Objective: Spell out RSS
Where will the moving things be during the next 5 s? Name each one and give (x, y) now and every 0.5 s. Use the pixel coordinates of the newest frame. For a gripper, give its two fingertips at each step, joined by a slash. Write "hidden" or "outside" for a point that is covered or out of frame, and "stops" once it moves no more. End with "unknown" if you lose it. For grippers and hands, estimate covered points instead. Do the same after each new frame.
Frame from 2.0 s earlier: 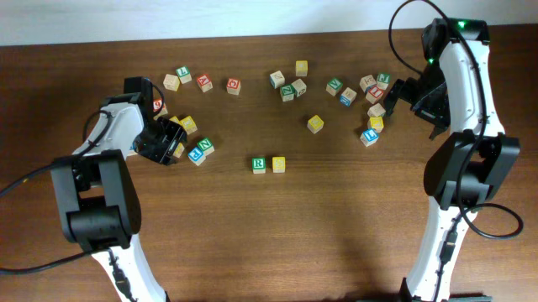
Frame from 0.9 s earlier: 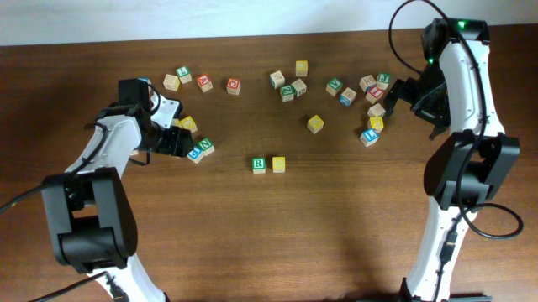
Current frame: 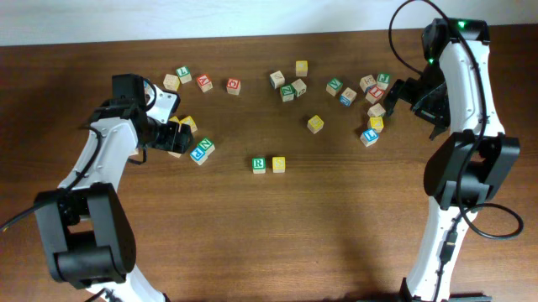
robot's left gripper: (155, 133)/(188, 140) (155, 141)/(182, 147) (161, 147)/(181, 152) (169, 145)/(180, 147) (170, 149)/(180, 150) (171, 149)/(178, 149) (185, 120)/(191, 119) (273, 141)/(281, 139) (308, 164)/(317, 164) (297, 162)/(306, 162) (292, 165)/(302, 165)

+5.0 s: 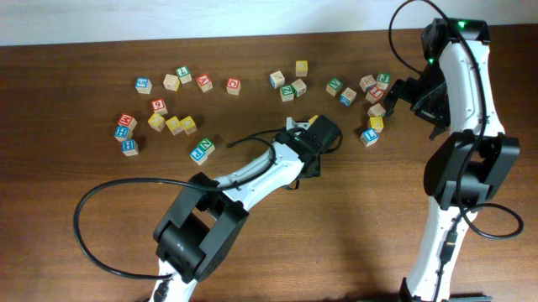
robot's left gripper: (292, 165)/(302, 165) (288, 165)/(298, 165) (289, 163)/(299, 163) (287, 164)/(300, 164) (288, 161)/(301, 160) (221, 146)/(263, 136) (156, 170)/(200, 151) (152, 168)/(196, 149) (184, 165)/(209, 157) (210, 161)/(210, 161) (217, 165)/(217, 165)
robot's right gripper: (389, 116)/(425, 135) (389, 116)/(425, 135) (389, 116)/(425, 135) (389, 116)/(425, 135) (389, 116)/(425, 135) (389, 116)/(425, 135) (383, 115)/(417, 136) (347, 109)/(379, 130) (334, 104)/(356, 112) (339, 110)/(347, 110) (331, 146)/(332, 146)

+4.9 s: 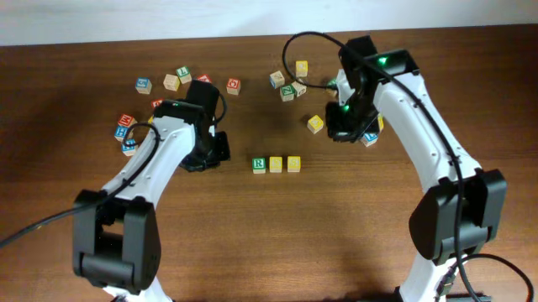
robot's left gripper: (216, 163)/(216, 163) (222, 158)/(222, 158) (229, 166)/(229, 166) (238, 165)/(238, 165) (240, 167)/(240, 167) (246, 166)/(246, 166) (249, 165)/(249, 165) (252, 164)/(252, 164) (252, 165)/(252, 165) (233, 168)/(233, 168) (234, 164)/(234, 164)
robot's right gripper: (334, 140)/(335, 140) (319, 162)/(319, 162) (314, 158)/(314, 158) (313, 162)/(313, 162) (306, 165)/(306, 165) (302, 165)/(302, 165) (300, 164)/(301, 164) (299, 164)/(300, 164) (294, 167)/(294, 167) (304, 143)/(304, 143) (304, 161)/(304, 161)

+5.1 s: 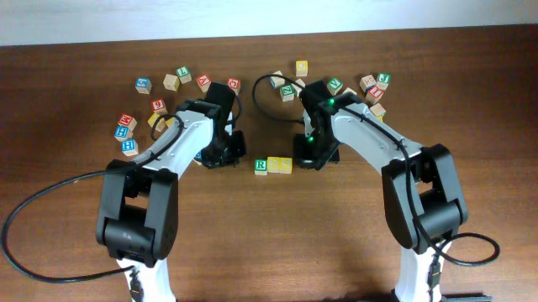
robot's left gripper: (236, 162)/(236, 162) (248, 160)/(248, 160) (249, 162)/(249, 162) (250, 165)/(250, 165) (249, 168)/(249, 168) (248, 167)/(248, 167) (226, 171)/(226, 171) (206, 168)/(206, 168) (205, 168)/(205, 168) (199, 167)/(199, 167) (178, 170)/(178, 170)
robot's right gripper: (303, 166)/(303, 166) (299, 167)/(299, 167) (296, 168)/(296, 168) (292, 166)/(292, 166) (289, 166)/(290, 166) (291, 169)/(291, 169) (292, 146)/(292, 146) (279, 139)/(279, 139) (271, 136)/(271, 136) (275, 149)/(275, 149) (262, 181)/(262, 181)

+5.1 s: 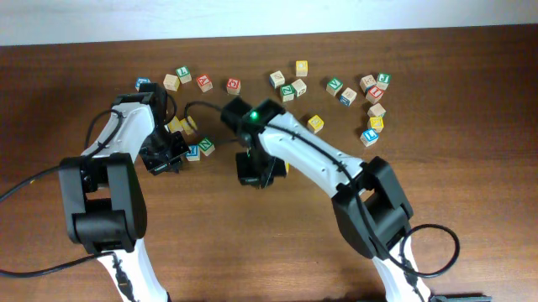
robot's left gripper: (178, 170)/(178, 170) (177, 170)/(177, 170) (177, 170)/(177, 170) (177, 170)/(177, 170) (177, 170)/(177, 170) (177, 170)/(177, 170) (177, 170)/(177, 170) (177, 170)/(177, 170) (180, 169)/(180, 169) (215, 168)/(215, 168) (233, 162)/(233, 162)
robot's right gripper: (258, 187)/(258, 187) (256, 190)/(256, 190) (255, 186)/(255, 186) (256, 187)/(256, 187) (256, 185)/(256, 185) (257, 183)/(257, 183) (257, 183)/(257, 183) (257, 182)/(257, 182) (263, 182)/(263, 182) (290, 138)/(290, 138) (298, 153)/(298, 153)

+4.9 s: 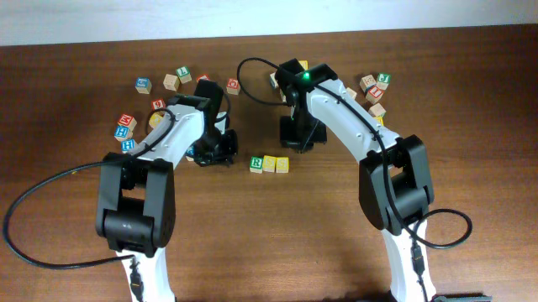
robot's left gripper: (229, 163)/(229, 163) (243, 161)/(243, 161) (248, 163)/(248, 163) (249, 165)/(249, 165) (241, 165)/(241, 165) (231, 170)/(231, 170) (262, 190)/(262, 190) (257, 179)/(257, 179) (258, 175)/(258, 175) (258, 176)/(258, 176) (250, 174)/(250, 174)
robot's right gripper: (297, 150)/(297, 150) (297, 161)/(297, 161) (291, 164)/(291, 164) (290, 162)/(291, 162) (290, 164)/(291, 164) (296, 148)/(296, 148) (298, 141)/(298, 141) (310, 138)/(310, 138) (311, 139)/(311, 139) (294, 130)/(294, 130) (272, 140)/(272, 140)

